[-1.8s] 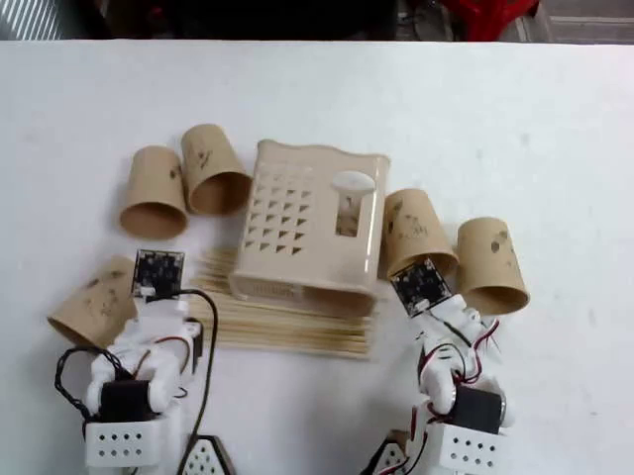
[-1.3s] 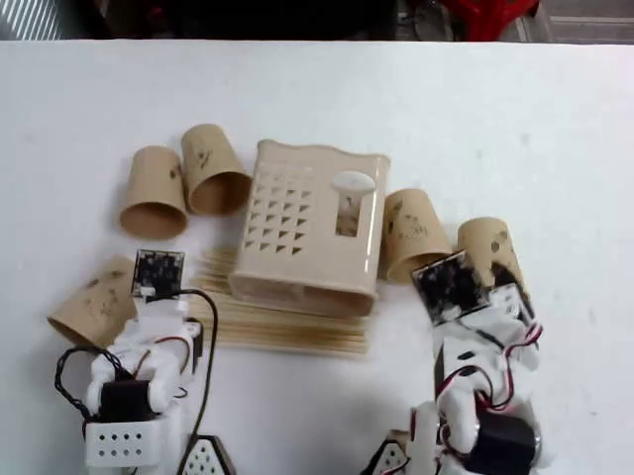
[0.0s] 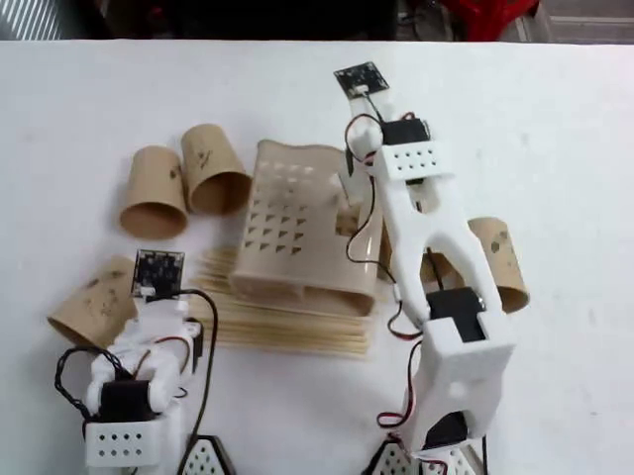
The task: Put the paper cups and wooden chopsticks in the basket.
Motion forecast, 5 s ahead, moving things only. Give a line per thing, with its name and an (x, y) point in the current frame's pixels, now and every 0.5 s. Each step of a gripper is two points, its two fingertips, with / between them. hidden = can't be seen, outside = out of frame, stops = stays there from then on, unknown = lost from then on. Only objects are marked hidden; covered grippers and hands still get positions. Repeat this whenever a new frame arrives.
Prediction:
beige plastic basket: (311, 228) (307, 181) (303, 134) (328, 121) (340, 194) (314, 158) (307, 158) (292, 176) (285, 183) (281, 179) (278, 165)
brown paper cup: (155, 193) (129, 192) (104, 191) (94, 191) stops
brown paper cup: (214, 171) (206, 172) (198, 173) stops
left gripper: (157, 300)/(168, 300) (157, 300)/(168, 300) (157, 300)/(168, 300) (157, 300)/(168, 300) (157, 300)/(170, 300) (140, 285)/(165, 287) (50, 205)/(116, 206) (55, 98)/(132, 95) (131, 80)/(202, 84) (172, 111)/(227, 131) (203, 110)/(238, 136)
right gripper: (352, 199)/(394, 184) (360, 158)/(393, 148) (369, 116)/(391, 112) (397, 75)/(418, 69) (412, 82)/(441, 62) (378, 93)/(404, 87) (364, 91)/(389, 84) (346, 104)/(369, 89) (336, 111)/(355, 88) (325, 100)/(343, 72) (320, 117)/(339, 92)

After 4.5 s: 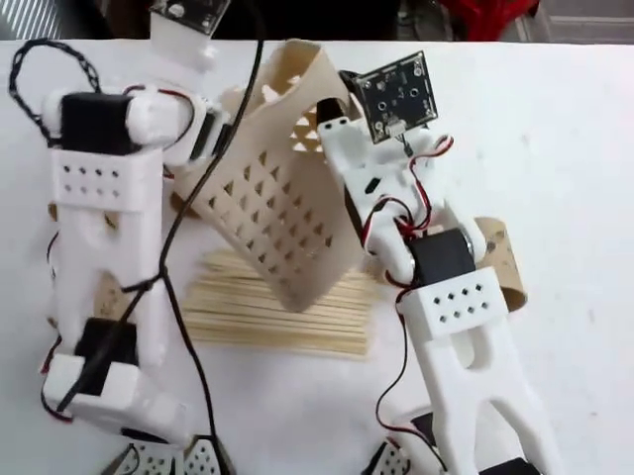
beige plastic basket: (281, 179) (278, 165) (278, 148) (280, 149) (298, 157) (307, 168) (306, 168) (302, 161) stops
brown paper cup: (200, 173) (200, 173) (197, 173) (190, 173) (180, 175) stops
left gripper: (172, 111)/(227, 131) (203, 110)/(238, 136) (219, 112)/(245, 135) (228, 113)/(250, 132) (222, 108)/(247, 124) (223, 118)/(249, 133) (231, 127)/(255, 143) (211, 116)/(246, 134) (159, 106)/(217, 126) (88, 150)/(160, 167) (83, 211)/(152, 229)
right gripper: (325, 100)/(343, 72) (320, 117)/(339, 92) (326, 133)/(346, 115) (330, 140)/(349, 126) (350, 151)/(369, 140) (356, 174)/(376, 162) (359, 177)/(390, 163) (375, 155)/(447, 133) (387, 182)/(459, 160) (445, 259)/(503, 230) (470, 296)/(521, 264)

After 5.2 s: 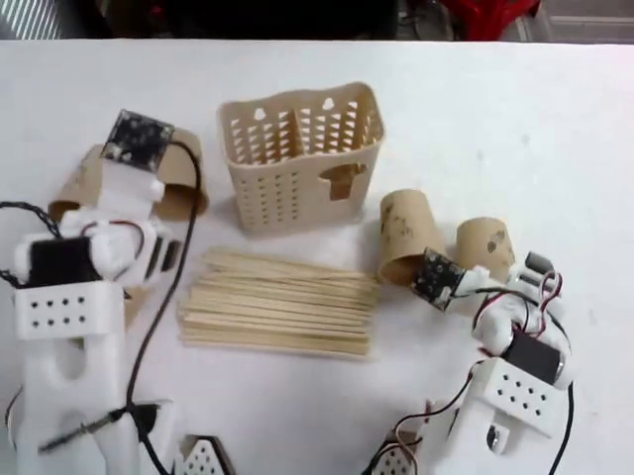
brown paper cup: (486, 266) (486, 271) (486, 263) (446, 197) (330, 85) (333, 89) (336, 120) (338, 133) stops
left gripper: (99, 239)/(161, 259) (113, 262)/(171, 272) (115, 272)/(174, 279) (116, 274)/(175, 281) stops
right gripper: (472, 301)/(521, 269) (477, 298)/(518, 271) (498, 281)/(520, 269) (475, 208)/(494, 202) (364, 90)/(382, 87) (360, 91)/(376, 89) (367, 107)/(403, 103) (401, 129)/(456, 113) (429, 211)/(485, 179) (433, 258)/(475, 228) (431, 256)/(458, 238)

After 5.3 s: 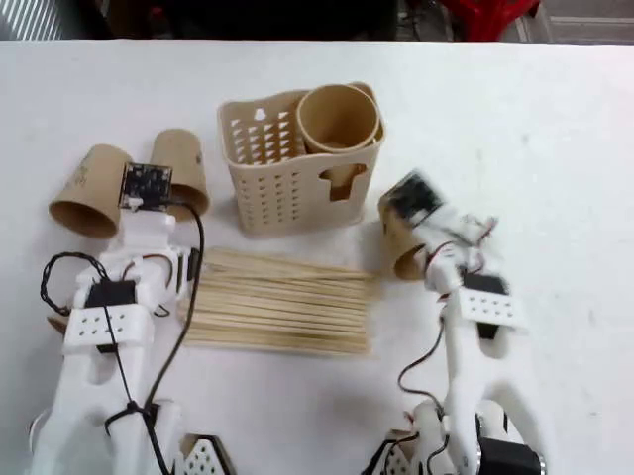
brown paper cup: (338, 133) (338, 133) (337, 131) (337, 129) (342, 132) (350, 139) (350, 141) (344, 139) (339, 138) stops
brown paper cup: (415, 234) (416, 177) (396, 136) (360, 105) (348, 104) (352, 123) (350, 130) (344, 128) (339, 127) stops
brown paper cup: (101, 306) (101, 306) (101, 306) (101, 306) (101, 306) (101, 306) (101, 306) (101, 306) (101, 304) (103, 295) (104, 286)
left gripper: (118, 279)/(176, 284) (118, 279)/(176, 284) (118, 279)/(176, 284) (118, 279)/(176, 284) (118, 279)/(176, 284) (118, 279)/(176, 284) (89, 270)/(147, 271) (41, 254)/(98, 250) (6, 246)/(64, 238) (27, 268)/(88, 260) (47, 290)/(112, 283)
right gripper: (430, 254)/(448, 243) (445, 175)/(467, 169) (427, 132)/(449, 127) (386, 112)/(406, 108) (361, 113)/(389, 108) (347, 128)/(388, 120) (365, 141)/(412, 133) (405, 155)/(453, 147) (434, 174)/(482, 167) (424, 220)/(464, 212) (415, 266)/(446, 257)

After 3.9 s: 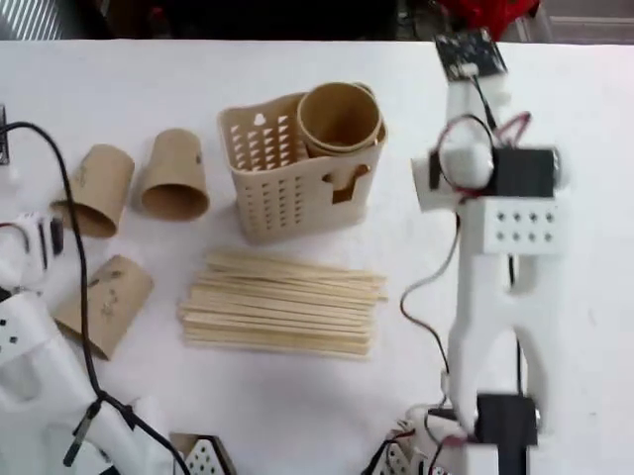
brown paper cup: (101, 306) (102, 297) (104, 288) (102, 277) (90, 266) (84, 267) (84, 267) (84, 266) (63, 254) (46, 249) (26, 210)
brown paper cup: (94, 191) (94, 191) (94, 191) (92, 190) (80, 186) (73, 184) (73, 184) (73, 184) (57, 177) (12, 127) (3, 80)
left gripper: (2, 241)/(59, 234) (23, 263)/(83, 256) (43, 285)/(107, 278) (58, 300)/(122, 294) (50, 281)/(108, 281) (37, 274)/(99, 274) (28, 311)/(91, 308) (54, 307)/(109, 303) (61, 279)/(76, 282) (53, 270)/(65, 273) (23, 229)/(33, 232)
right gripper: (436, 165)/(485, 158) (426, 211)/(467, 203) (417, 257)/(449, 248) (409, 294)/(434, 285) stops

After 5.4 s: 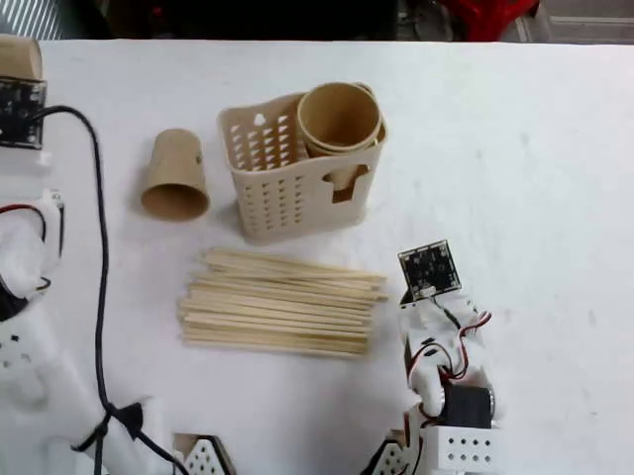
brown paper cup: hidden hidden (263, 111) (289, 105) (318, 98) (324, 94) (334, 87) (340, 94) (339, 109) (339, 119) (339, 119)
left gripper: (2, 203)/(12, 206) (115, 169)/(125, 174) (229, 135)/(237, 141) (290, 117)/(298, 124) (307, 108)/(315, 115) (319, 101)/(327, 107) (336, 94)/(344, 101) (337, 97)/(349, 106) (327, 108)/(345, 121) (321, 115)/(343, 130) outside

